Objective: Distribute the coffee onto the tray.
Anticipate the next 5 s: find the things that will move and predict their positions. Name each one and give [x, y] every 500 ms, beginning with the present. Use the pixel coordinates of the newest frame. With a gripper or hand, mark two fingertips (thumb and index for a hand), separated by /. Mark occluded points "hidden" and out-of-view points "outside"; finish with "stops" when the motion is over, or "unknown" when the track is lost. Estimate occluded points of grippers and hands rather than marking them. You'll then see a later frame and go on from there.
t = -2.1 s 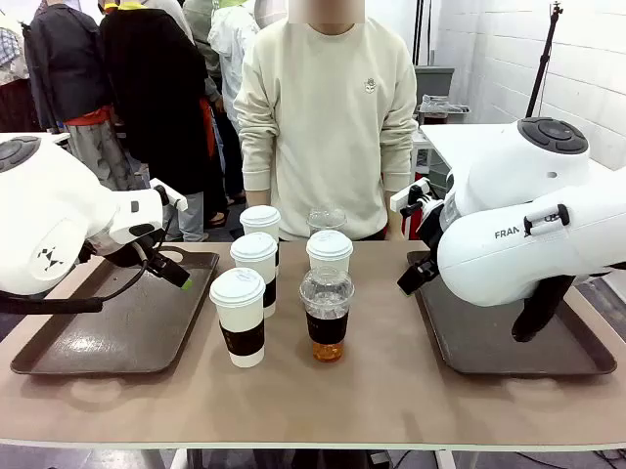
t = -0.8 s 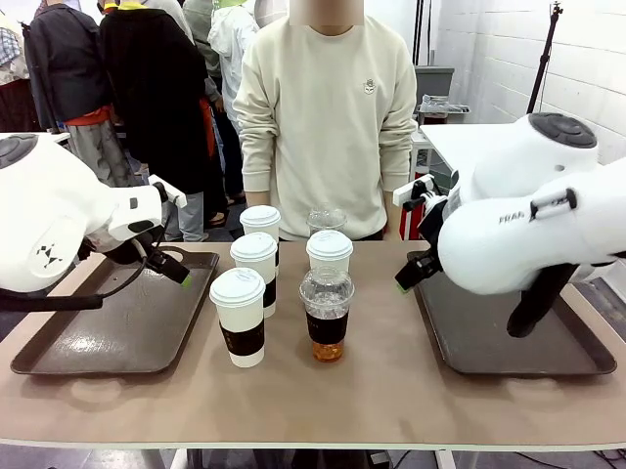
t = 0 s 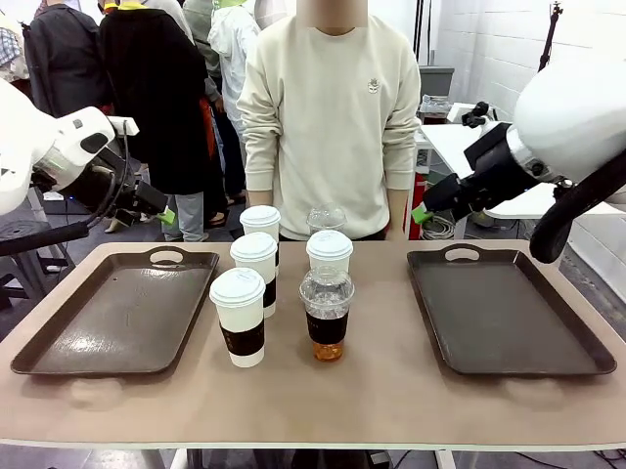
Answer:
white paper coffee cup with black sleeve: [262, 242] [262, 242] [262, 242] [262, 242] [262, 242] [263, 242] [257, 234] [198, 220] [150, 227] [127, 245] [122, 248]
left gripper: [171, 220]/[134, 225] [163, 220]/[125, 229] [157, 220]/[120, 232] stops
right gripper: [414, 218]/[451, 221] [422, 219]/[456, 226] [427, 220]/[461, 229] [429, 221]/[462, 229] [429, 221]/[464, 230] [429, 221]/[464, 230] [429, 221]/[464, 230] [429, 219]/[460, 225] [429, 235]/[449, 229] [430, 263]/[435, 242] [429, 263]/[431, 237]
hand on the left: [271, 237]/[262, 248] [272, 233]/[265, 243] [274, 219]/[264, 227] [278, 192]/[259, 196] [283, 189]/[248, 196] [284, 211]/[239, 226] [274, 203]/[238, 221] [216, 189]/[170, 200] [168, 198]/[120, 201] [145, 216]/[103, 217] [200, 199]/[170, 192]
hand on the right: [386, 247]/[393, 260] [385, 247]/[392, 259] [384, 246]/[391, 259] [384, 246]/[391, 258] [385, 245]/[392, 258] [386, 246]/[393, 258] [386, 246]/[393, 259] [385, 246]/[392, 259] [387, 245]/[394, 258] [390, 244]/[397, 256] [399, 244]/[406, 257]

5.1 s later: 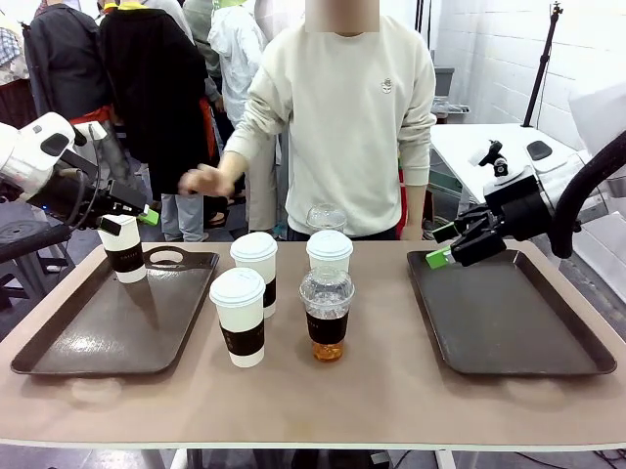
white paper coffee cup with black sleeve: [256, 275] [256, 275] [256, 275] [256, 275] [256, 275] [256, 275] [256, 275] [257, 275] [253, 261] [220, 243] [171, 227]
right gripper: [428, 262]/[430, 235] [412, 281]/[411, 245] [403, 293]/[401, 252] [400, 298]/[397, 258] [389, 308]/[386, 268] [368, 322]/[367, 282] [356, 327]/[355, 287] [353, 327]/[353, 288] [351, 329]/[351, 290] [346, 332]/[346, 292] [339, 334]/[340, 294]
hand on the left: [215, 193]/[188, 185] [279, 200]/[271, 202] [300, 210]/[296, 218] [291, 223]/[282, 234] [276, 218]/[268, 230] [270, 203]/[248, 212] [281, 224]/[244, 233] [282, 242]/[249, 253] [273, 232]/[242, 240] [240, 215]/[203, 218] [190, 201]/[147, 201]
hand on the right: [401, 244]/[408, 257] [400, 246]/[406, 259] [396, 247]/[403, 259] [391, 246]/[397, 258] stops

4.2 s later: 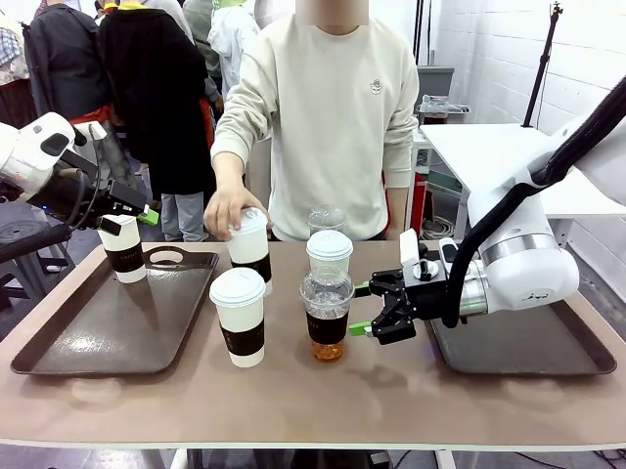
white paper coffee cup with black sleeve: [249, 252] [200, 237] [151, 221] [111, 239] [91, 270] stops
clear plastic iced coffee cup: [327, 314] [327, 314] [327, 314] [327, 314] [327, 314] [325, 314] [324, 314] [366, 289] [408, 265] [442, 246] [443, 248]
right gripper: [350, 330]/[350, 291] [343, 333]/[344, 293] [336, 335]/[337, 295] [330, 337]/[332, 297] [324, 338]/[326, 299] [319, 334]/[322, 304] [318, 330]/[321, 308] [359, 305]/[360, 284] [400, 281]/[399, 261] [432, 261]/[430, 243] [432, 263]/[430, 245]
hand on the left: [270, 224]/[237, 229] [220, 210]/[181, 212] [171, 195]/[125, 194] [131, 211]/[83, 214] [115, 242]/[61, 244] [116, 245]/[50, 253] [122, 187]/[86, 178] [179, 209]/[152, 207] [235, 232]/[219, 236] [280, 250]/[272, 260] [280, 248]/[271, 258]

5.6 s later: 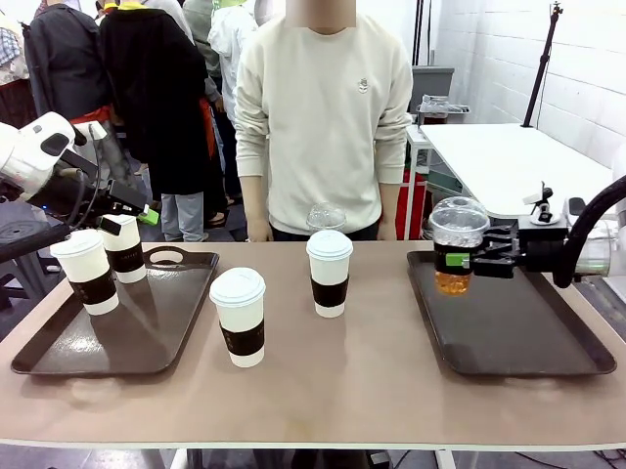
white paper coffee cup with black sleeve: [241, 317] [241, 317] [241, 317] [241, 317] [241, 300] [241, 283] [242, 267] [206, 217] [159, 242] [146, 263] [142, 274]
clear plastic iced coffee cup: [456, 245] [490, 232] [491, 234] [492, 237] [494, 239] [496, 241] stops
right gripper: [446, 260]/[443, 241] [478, 240]/[474, 227] [479, 244]/[475, 230] [479, 247]/[476, 233] [481, 248]/[478, 234] [483, 249]/[480, 235] [485, 250]/[481, 236] [487, 254]/[483, 233] [497, 256]/[489, 232] [504, 259]/[496, 235] [509, 263]/[502, 239]
hand on the left: [271, 242]/[261, 254] [265, 228]/[257, 239] [270, 250]/[238, 263] [275, 273]/[218, 286] [270, 256]/[221, 269] [266, 240]/[225, 251] [261, 224]/[228, 234] [230, 186]/[191, 186] [183, 213]/[139, 210] [169, 235]/[121, 233] [177, 242]/[129, 242]

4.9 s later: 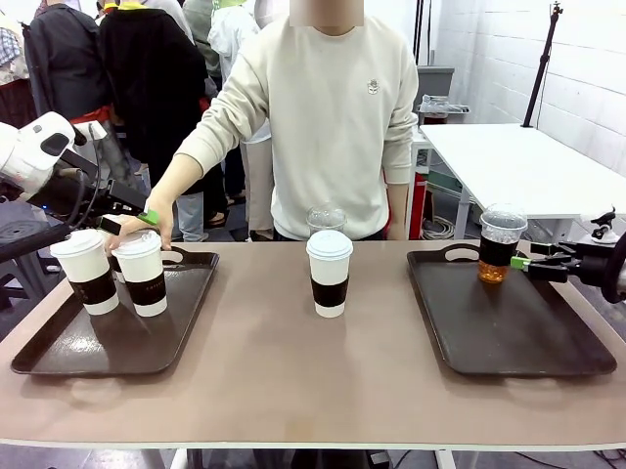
white paper coffee cup with black sleeve: [330, 274] [330, 274] [330, 274] [330, 274] [330, 274] [330, 274] [330, 274] [330, 274] [329, 274] [324, 273] [293, 240]
right gripper: [511, 262]/[503, 238] [501, 267]/[497, 243] [491, 272]/[491, 248] [474, 272]/[478, 247] [448, 262]/[453, 237] [437, 257]/[443, 233] [431, 254]/[438, 230] [420, 250]/[426, 227] [420, 248]/[425, 226] [431, 251]/[436, 229] [430, 252]/[436, 229]
hand on the left: [166, 247]/[114, 246] [220, 223]/[187, 227] [275, 199]/[259, 209] [300, 194]/[295, 206] [284, 219]/[279, 228] [272, 204]/[268, 213] [282, 181]/[273, 191] [322, 213]/[308, 234] [346, 238]/[329, 262] [339, 244]/[324, 263] [301, 202]/[285, 226]
hand on the right: [387, 243]/[394, 256] [391, 245]/[398, 258] [395, 247]/[402, 260] [393, 247]/[400, 260] [384, 244]/[391, 257] [375, 242]/[381, 255] [371, 239]/[378, 252] [377, 239]/[384, 252] stops

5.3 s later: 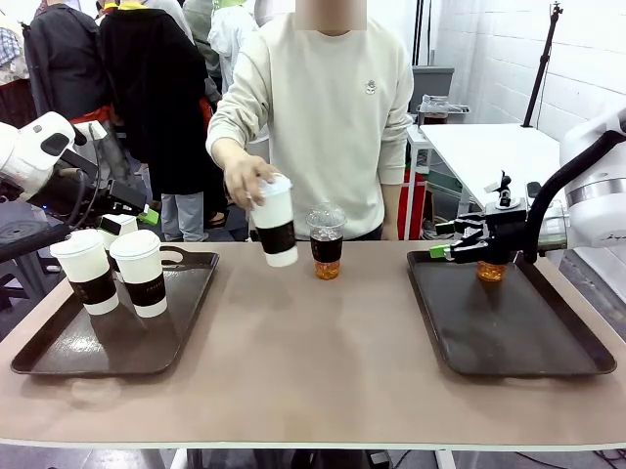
white paper coffee cup with black sleeve: [274, 220] [216, 206] [176, 219] [163, 241] [162, 247] stops
right gripper: [429, 252]/[435, 229] [415, 251]/[420, 227] [395, 248]/[397, 225] [389, 245]/[389, 224] [385, 245]/[385, 225] [372, 246]/[372, 226] [358, 247]/[357, 227] [352, 248]/[350, 229] [353, 249]/[351, 229] [349, 252]/[347, 232] [343, 257]/[341, 236]
hand on the left: [278, 177]/[261, 203] [237, 177]/[200, 183] [200, 194]/[160, 188] [186, 217]/[141, 212] [187, 223]/[134, 224] [246, 204]/[215, 210] [305, 186]/[300, 196] [316, 191]/[312, 202] [317, 193]/[313, 203] [309, 200]/[306, 211] [296, 211]/[293, 221]
hand on the right: [381, 243]/[388, 256] [387, 245]/[394, 258] [392, 244]/[399, 257] [394, 243]/[401, 256] [398, 244]/[405, 257] [401, 246]/[407, 258] [402, 247]/[409, 260] [402, 248]/[409, 261] [403, 248]/[410, 261] [400, 247]/[407, 260] [394, 245]/[401, 258]

